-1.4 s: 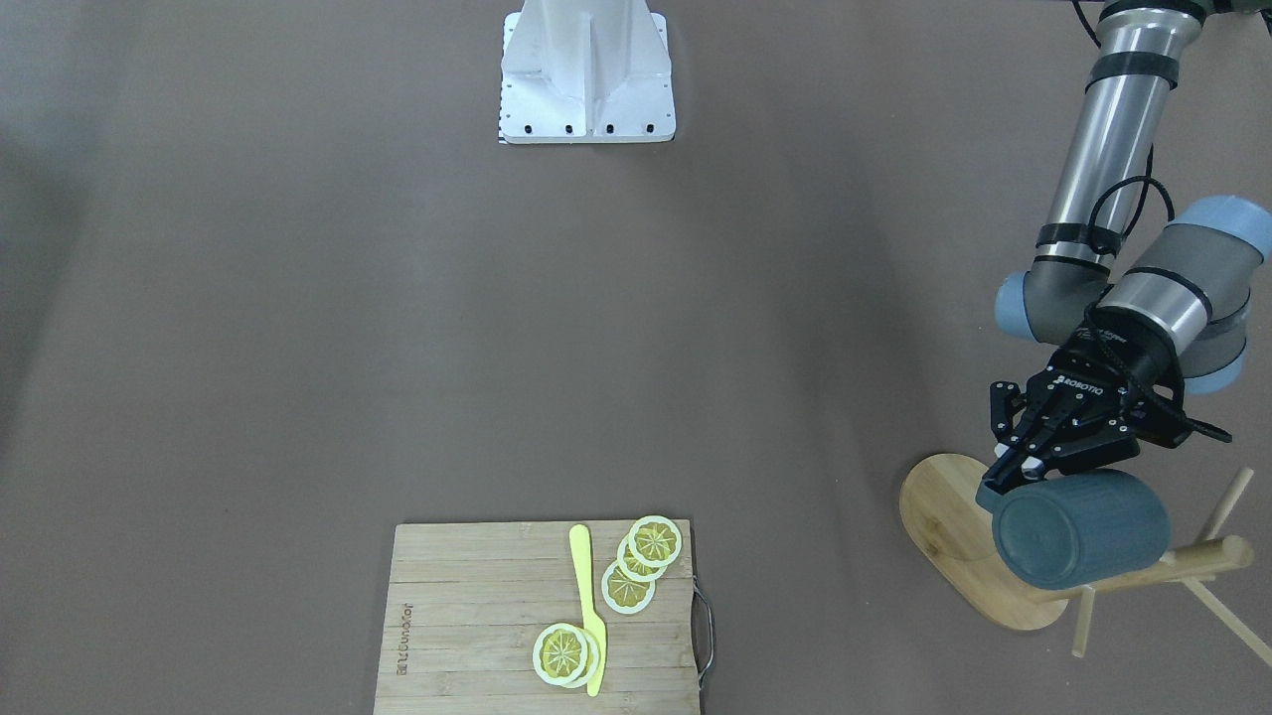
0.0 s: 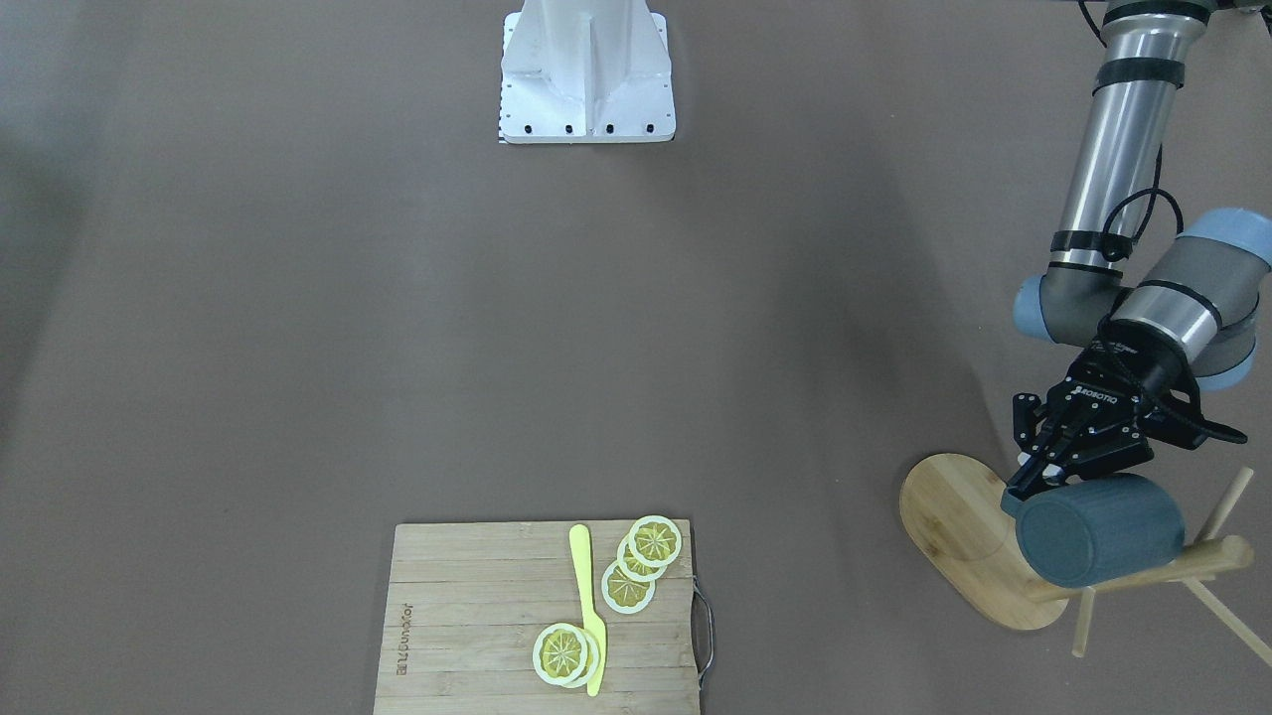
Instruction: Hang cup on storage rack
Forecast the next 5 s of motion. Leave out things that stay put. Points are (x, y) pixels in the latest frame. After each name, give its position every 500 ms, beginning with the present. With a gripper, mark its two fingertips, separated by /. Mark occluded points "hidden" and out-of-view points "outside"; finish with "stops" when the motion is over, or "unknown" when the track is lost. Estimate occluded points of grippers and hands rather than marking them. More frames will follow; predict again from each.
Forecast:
dark teal mug: (1097, 528) (1103, 554) (1105, 564) stops
robot's left gripper: (1015, 494)/(1019, 496) (1031, 505)/(1037, 508) (1003, 484)/(1060, 504) (980, 411)/(1054, 429) (974, 352)/(1010, 328) (1018, 364)/(997, 308) (1090, 403)/(1028, 350) (1215, 437)/(1129, 394) outside outside outside

